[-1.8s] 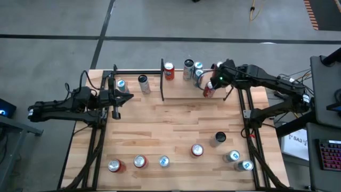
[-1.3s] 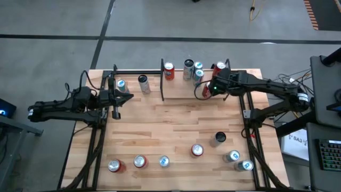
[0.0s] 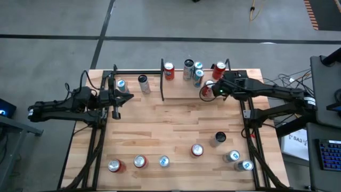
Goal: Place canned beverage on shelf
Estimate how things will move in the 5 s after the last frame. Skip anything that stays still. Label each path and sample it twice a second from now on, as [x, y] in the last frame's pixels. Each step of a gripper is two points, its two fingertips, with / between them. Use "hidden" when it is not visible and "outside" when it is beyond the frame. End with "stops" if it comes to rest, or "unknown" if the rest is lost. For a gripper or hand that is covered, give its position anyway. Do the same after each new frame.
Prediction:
robot's right gripper: [220, 83]/[230, 80] [215, 92]/[223, 86] [214, 93]/[222, 87] [213, 91]/[222, 85] [213, 90]/[224, 84] [213, 86]/[224, 80] [209, 91]/[218, 84] [219, 98]/[220, 96] [219, 95]/[219, 95] [221, 92]/[221, 92] [219, 87]/[219, 87]

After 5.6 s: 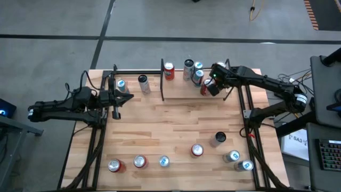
robot's right gripper: [219, 82]/[219, 82] [219, 80]/[219, 80] [224, 85]/[224, 85] [223, 83]/[223, 83] [222, 81]/[222, 81] [223, 81]/[223, 80] [222, 76]/[222, 76] [223, 75]/[223, 75] [223, 76]/[223, 76] [224, 74]/[224, 74] [221, 69]/[221, 69]

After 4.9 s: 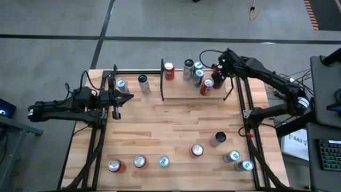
robot's left gripper: [134, 96]/[134, 96] [134, 96]/[134, 96] [134, 96]/[134, 96] [134, 96]/[134, 96] [134, 96]/[134, 96] [139, 96]/[139, 96] [149, 105]/[149, 105] [156, 107]/[156, 107] stops
robot's right gripper: [222, 70]/[222, 70] [216, 74]/[216, 74] [214, 74]/[214, 74] [213, 73]/[213, 73] [221, 78]/[221, 78] [207, 83]/[207, 83] [206, 92]/[206, 92] [209, 83]/[209, 83] [207, 77]/[207, 77] [206, 80]/[206, 80] [206, 80]/[206, 80]

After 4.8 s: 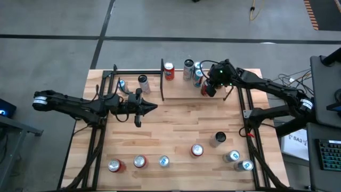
silver can with black top: [144, 84] [144, 84] [144, 84] [144, 84] [144, 84] [144, 84] [144, 84] [144, 84] [144, 84] hidden [149, 100]
robot's left gripper: [158, 106]/[158, 106] [158, 107]/[158, 107] [158, 112]/[158, 112] [159, 114]/[159, 114] [145, 93]/[145, 93] [143, 81]/[143, 81] [142, 76]/[143, 85] [142, 73]/[143, 85] [144, 78]/[145, 88] [139, 80]/[140, 88] [144, 88]/[144, 97]
robot's right gripper: [206, 80]/[206, 80] [205, 76]/[205, 76] [201, 95]/[201, 95] [199, 117]/[199, 117] [199, 121]/[199, 121] stops

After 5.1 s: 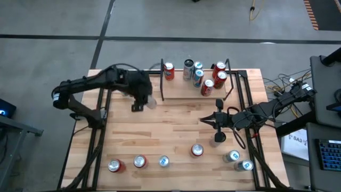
silver can with black top: [149, 100] [166, 103] [176, 98] hidden [182, 85] stops
robot's left gripper: [147, 92]/[147, 101] [167, 97]/[164, 107] [181, 89]/[178, 98] [182, 83]/[179, 91] [182, 82]/[179, 90] [183, 79]/[180, 91] [181, 74]/[178, 86] [168, 85]/[167, 90] [173, 89]/[173, 89] [176, 88]/[176, 88] [177, 85]/[177, 85]
robot's right gripper: [200, 120]/[200, 120] [200, 120]/[200, 120] [200, 121]/[200, 121] [200, 121]/[200, 121] [200, 120]/[200, 120] [200, 120]/[200, 120] [200, 120]/[200, 120] [197, 115]/[198, 114] [191, 91]/[191, 91] [184, 71]/[184, 71] [181, 72]/[181, 72]

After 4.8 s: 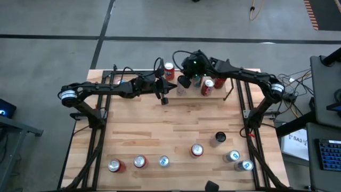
robot's left gripper: [177, 86]/[177, 86] [178, 84]/[178, 84] [178, 83]/[178, 83] [176, 80]/[176, 80] [168, 73]/[168, 73] [163, 75]/[163, 75] [161, 70]/[161, 70] [159, 69]/[159, 69] [151, 70]/[151, 70] [148, 68]/[148, 68] [148, 67]/[148, 67]
robot's right gripper: [181, 71]/[181, 71] [183, 74]/[184, 74] [187, 77]/[187, 77] [189, 73]/[189, 73] [180, 80]/[180, 80] [181, 79]/[181, 79] [184, 77]/[184, 77] [185, 72]/[185, 72] [183, 78]/[183, 78] [185, 82]/[185, 82] [186, 83]/[186, 83]

